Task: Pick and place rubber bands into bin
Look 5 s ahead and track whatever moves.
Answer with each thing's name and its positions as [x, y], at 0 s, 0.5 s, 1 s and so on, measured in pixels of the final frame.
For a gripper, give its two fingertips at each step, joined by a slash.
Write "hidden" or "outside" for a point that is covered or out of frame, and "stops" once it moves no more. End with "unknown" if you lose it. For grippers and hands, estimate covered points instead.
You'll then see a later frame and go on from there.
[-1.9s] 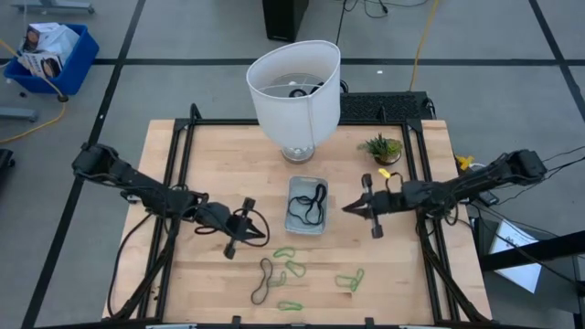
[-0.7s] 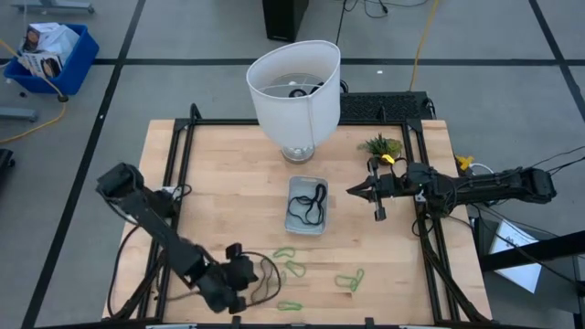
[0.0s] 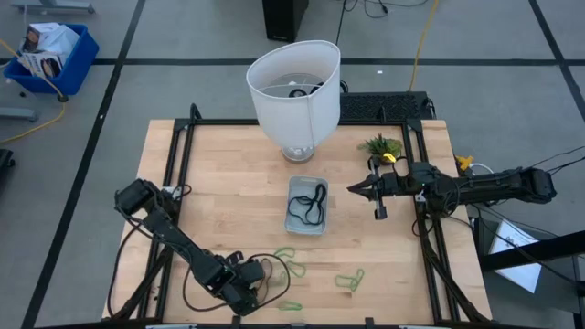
black rubber band: [262, 281] [262, 280] [263, 279] [254, 250] [236, 211] [240, 199] [271, 186] [304, 195] [311, 201] stops
robot's left gripper: [254, 277]/[258, 290] [257, 276]/[259, 288] [259, 279]/[259, 280] [250, 238]/[250, 238] [229, 204]/[230, 205] [236, 201]/[236, 201] [271, 186]/[271, 186] [303, 200]/[303, 200] [304, 201]/[304, 202] [303, 197]/[303, 211] [266, 201]/[266, 202]

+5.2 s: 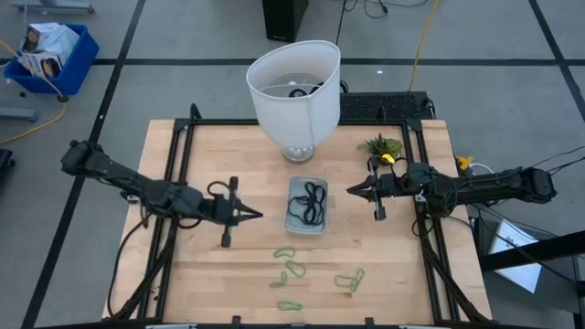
robot's left gripper: [264, 213]/[264, 214] [251, 209]/[251, 209] [249, 195]/[249, 197] stops
robot's right gripper: [347, 189]/[347, 189] [347, 190]/[347, 190] [346, 198]/[346, 198] [343, 241]/[343, 241] [362, 266]/[361, 262] [361, 278]/[357, 267] [358, 283]/[355, 275] [358, 279]/[358, 278] [359, 280]/[358, 279] [360, 284]/[358, 280] [360, 284]/[358, 279]

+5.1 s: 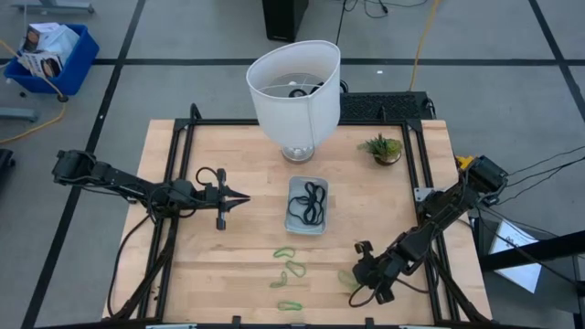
green rubber band: [348, 279] [347, 278] [346, 277] [343, 277] hidden hidden [310, 213] stops
robot's right gripper: [359, 284]/[356, 278] [349, 278]/[346, 271] [346, 281]/[343, 274] [344, 276]/[343, 275] [336, 264]/[336, 264] [325, 232]/[325, 232] [307, 204]/[307, 204] [305, 204]/[305, 203] [305, 207]/[305, 196] [327, 202]/[327, 201] [350, 215]/[350, 214]

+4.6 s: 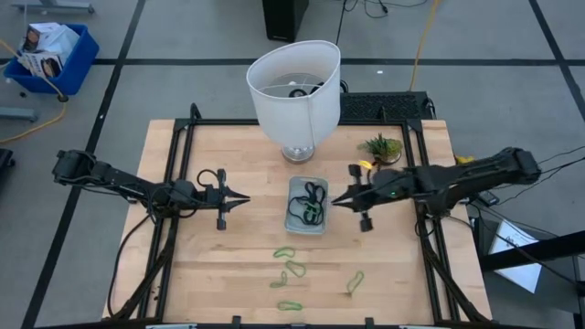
green rubber band: [284, 252] [284, 252] [284, 252] [284, 252] [284, 252] [284, 252] [284, 252] [284, 252] [276, 248] [266, 242] [251, 224]
robot's left gripper: [251, 198]/[251, 200] [251, 198]/[251, 200] [251, 198]/[251, 200] [250, 193]/[250, 195] [254, 206]/[254, 207] [274, 240]/[273, 243] [279, 250]/[275, 264] [282, 252]/[278, 263] [280, 257]/[279, 257] [268, 239]/[268, 240] [249, 223]/[249, 223]
robot's right gripper: [333, 203]/[333, 202] [351, 219]/[351, 219] [356, 217]/[356, 217] [360, 219]/[360, 219] [363, 209]/[363, 209] stops

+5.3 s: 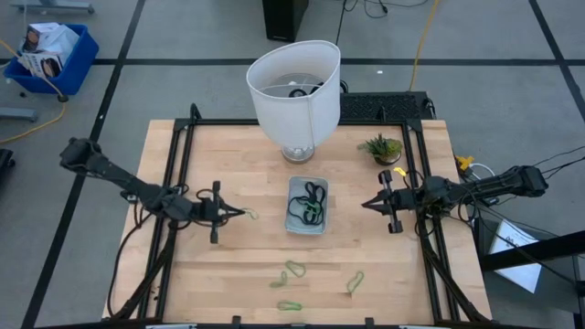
green rubber band: [250, 213] [259, 205] [288, 210] [305, 215] [304, 220] [303, 224] stops
robot's left gripper: [245, 213]/[245, 213] [254, 203]/[254, 203] [294, 209]/[294, 209] [307, 208]/[306, 209] [308, 202]/[305, 214] [306, 198]/[305, 214] [297, 216]/[296, 220] [264, 203]/[264, 203] [251, 212]/[251, 212] stops
robot's right gripper: [363, 205]/[363, 205] [361, 201]/[361, 201] [361, 201]/[361, 201] [361, 201]/[361, 201] [361, 201]/[361, 201] [361, 201]/[361, 201] [361, 201]/[361, 201] [361, 201]/[361, 201] [360, 202]/[360, 202] [356, 204]/[356, 204] [348, 255]/[348, 253]

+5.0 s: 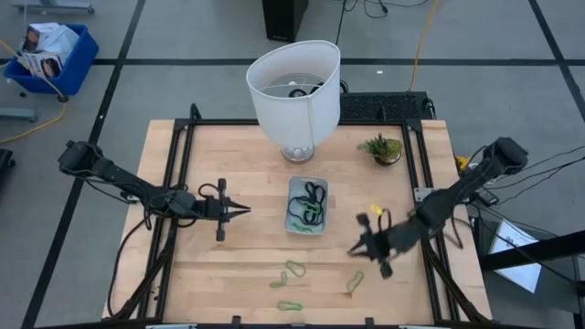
green rubber band: [356, 281] [356, 281] [356, 281] [355, 281] hidden [356, 244] [353, 237] [348, 225] [338, 215] [316, 215] [311, 217]
robot's right gripper: [348, 255]/[348, 253] [350, 290]/[344, 276] [355, 289]/[348, 275] [357, 289]/[352, 277] [356, 285]/[356, 285] [356, 260]/[356, 260] [356, 224]/[356, 224] [355, 214]/[355, 214] [334, 213]/[334, 213] [309, 211]/[309, 211] [307, 213]/[306, 205]

